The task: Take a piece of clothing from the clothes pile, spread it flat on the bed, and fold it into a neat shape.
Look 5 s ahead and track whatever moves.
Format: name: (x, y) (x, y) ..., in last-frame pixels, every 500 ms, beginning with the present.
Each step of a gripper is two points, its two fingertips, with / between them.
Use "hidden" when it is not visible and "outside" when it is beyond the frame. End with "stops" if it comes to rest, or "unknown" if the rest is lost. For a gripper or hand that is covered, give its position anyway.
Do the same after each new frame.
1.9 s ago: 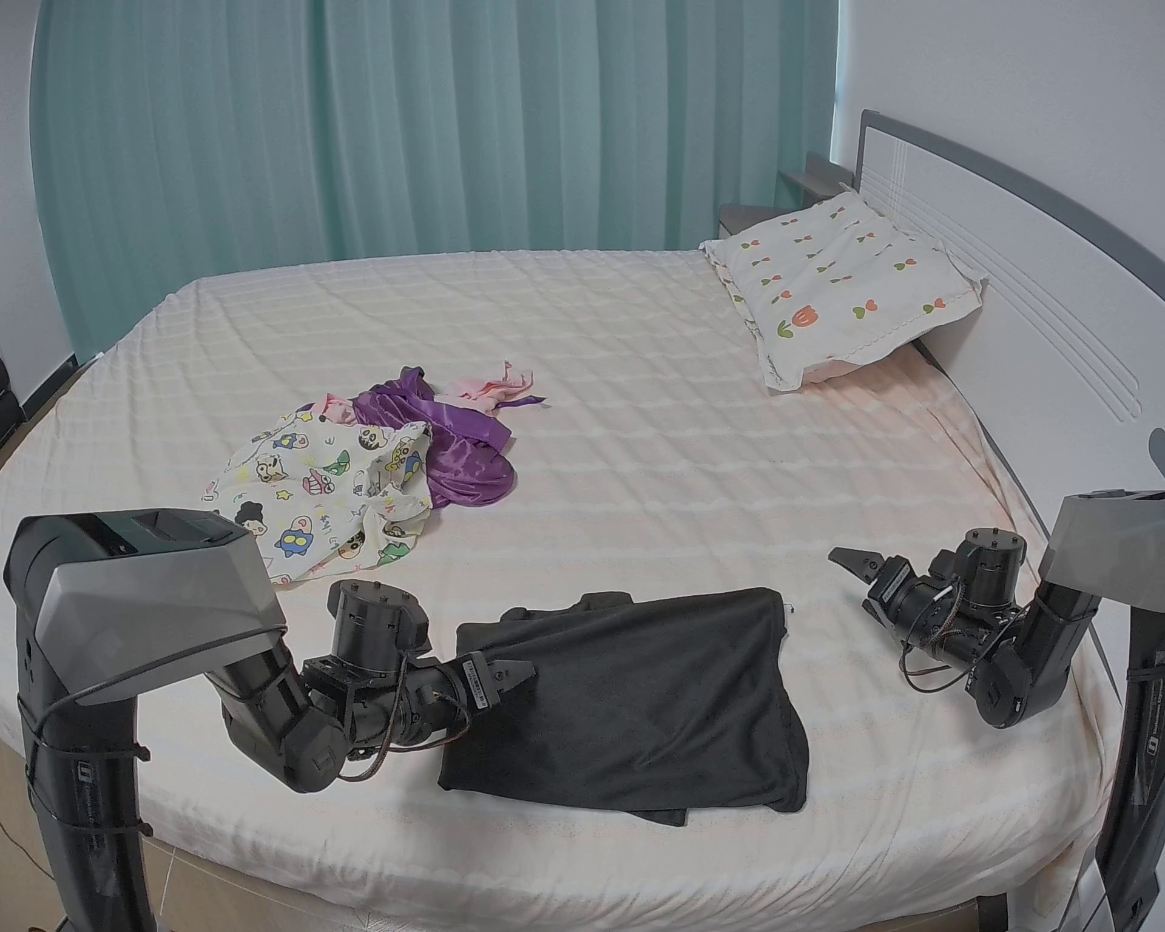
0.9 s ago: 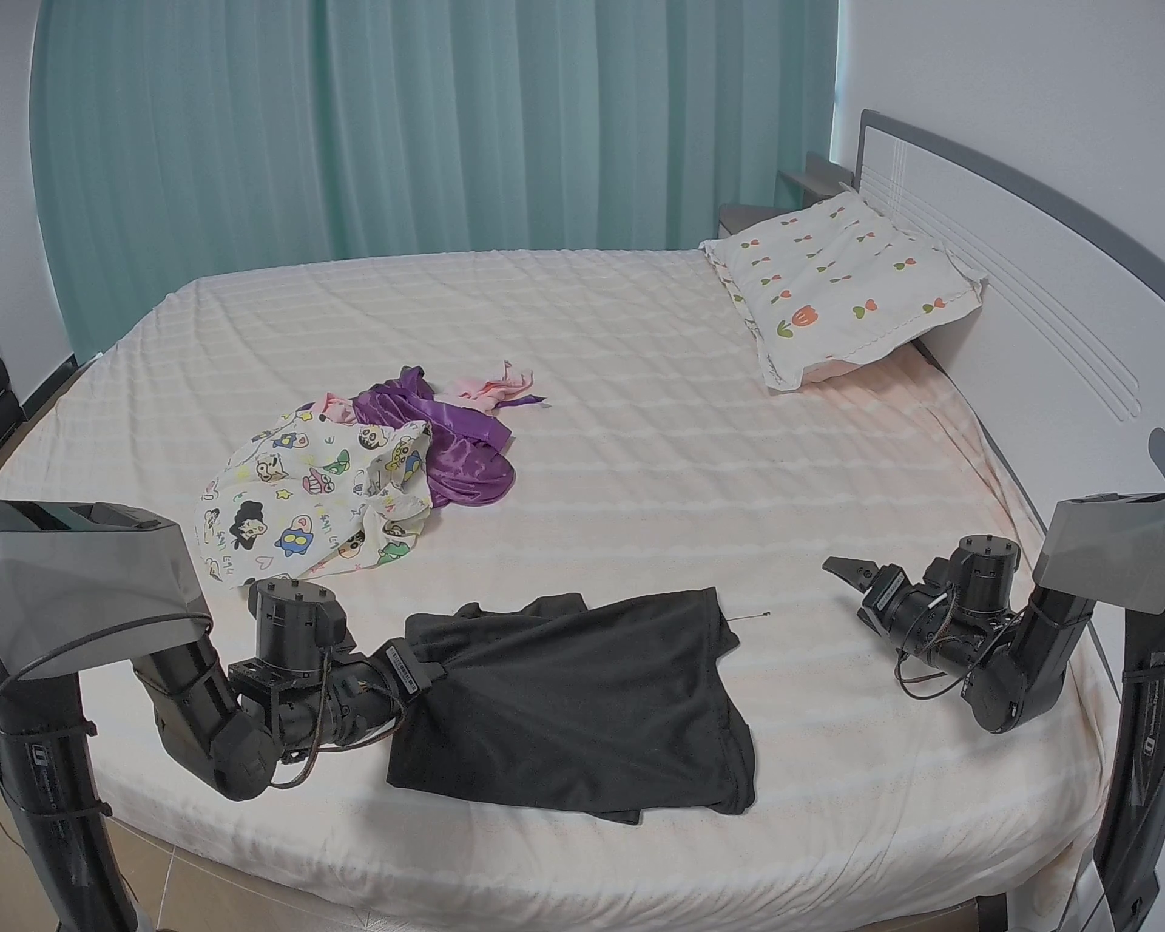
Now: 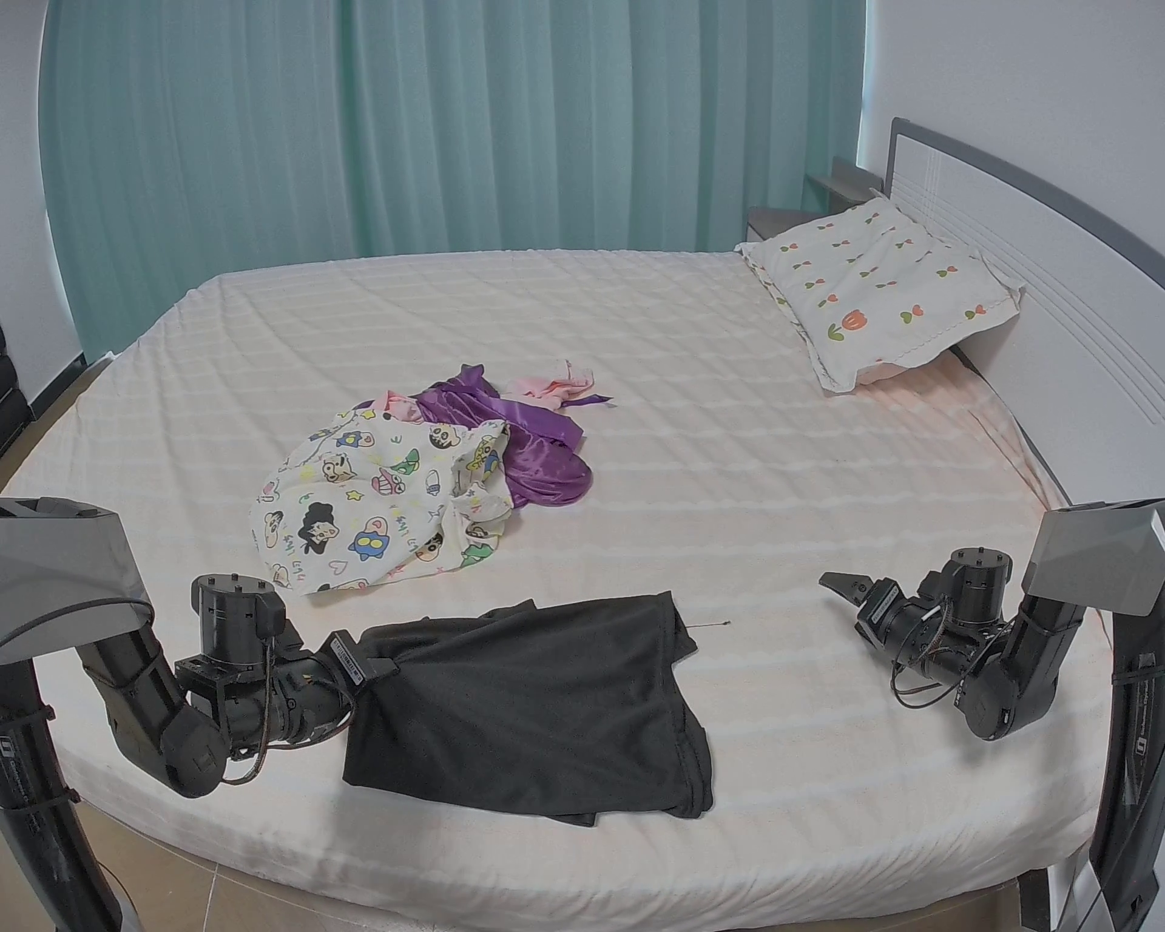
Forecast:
black garment: (531, 710) (523, 713) (519, 717) (519, 726) (521, 732) (521, 732) (521, 732) (521, 732) (521, 733) (523, 738) (524, 743)
robot's left gripper: (387, 672)/(392, 665) (379, 675)/(384, 668) (373, 673)/(379, 667) (374, 683)/(381, 675) (347, 724)/(393, 670) (344, 767)/(392, 730) (346, 780)/(384, 756) (351, 785)/(355, 783) (349, 783)/(352, 781) (350, 791)/(353, 789) (321, 801)/(372, 774)
robot's right gripper: (823, 579)/(856, 626) (823, 580)/(855, 627) (823, 580)/(856, 627) (812, 580)/(846, 627) (732, 648)/(781, 682) (698, 699)/(756, 724) (696, 704)/(754, 728) (668, 738)/(731, 754) (641, 782)/(695, 786) (696, 820)/(700, 819) (664, 776)/(738, 779)

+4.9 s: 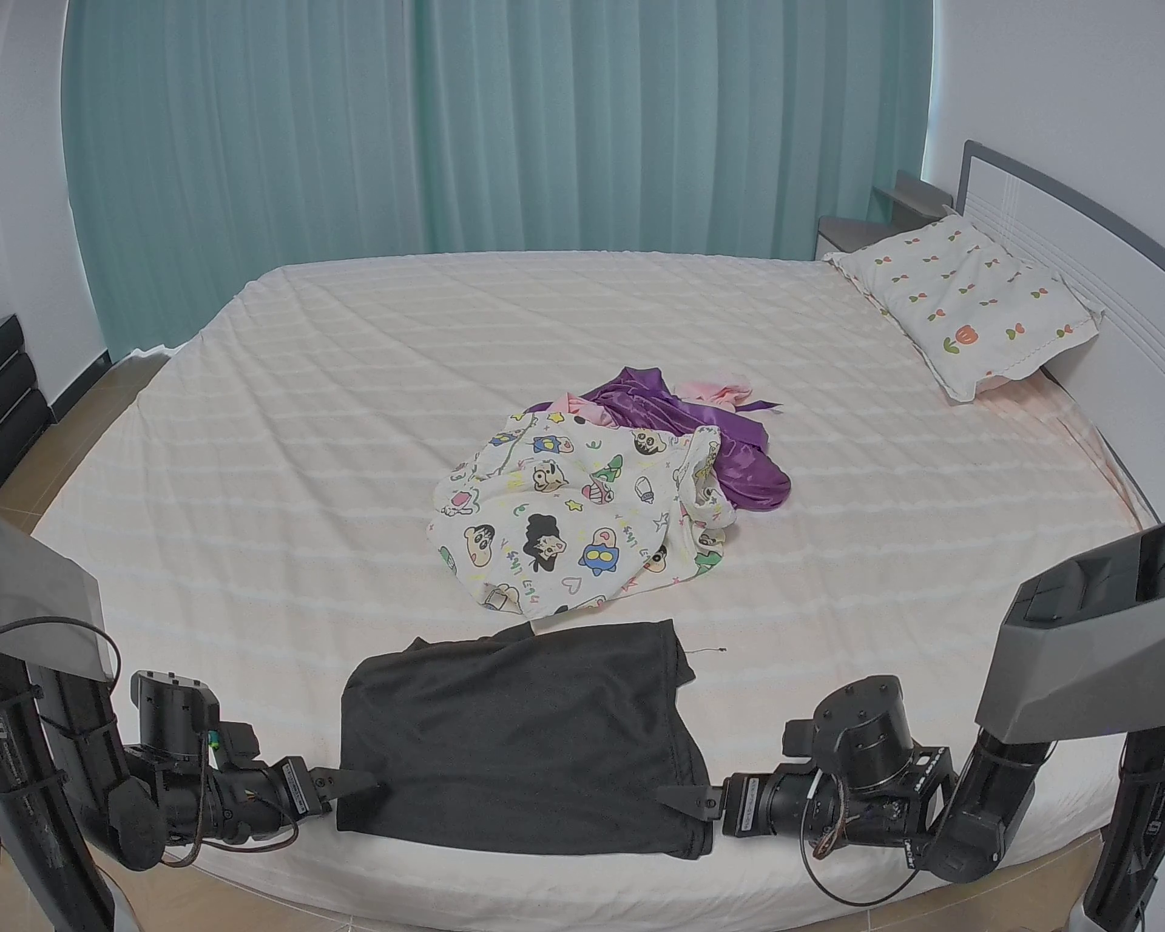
robot's left gripper: (328, 804)/(371, 782) (310, 715)/(354, 666) (350, 689)/(395, 640) (376, 654)/(379, 650) (372, 651)/(375, 646) (366, 640)/(369, 635) (353, 668)/(390, 611) (299, 601)/(332, 538) (217, 591)/(257, 543) (157, 698)/(202, 700) (93, 751)/(143, 798)
robot's right gripper: (662, 791)/(736, 790) (678, 683)/(745, 705) (658, 646)/(722, 672) (643, 633)/(706, 660) (643, 638)/(661, 646) (669, 628)/(672, 630) (647, 605)/(705, 635) (743, 535)/(799, 576) (883, 504)/(944, 533) (1044, 593)/(1094, 594) (1102, 727)/(1154, 706)

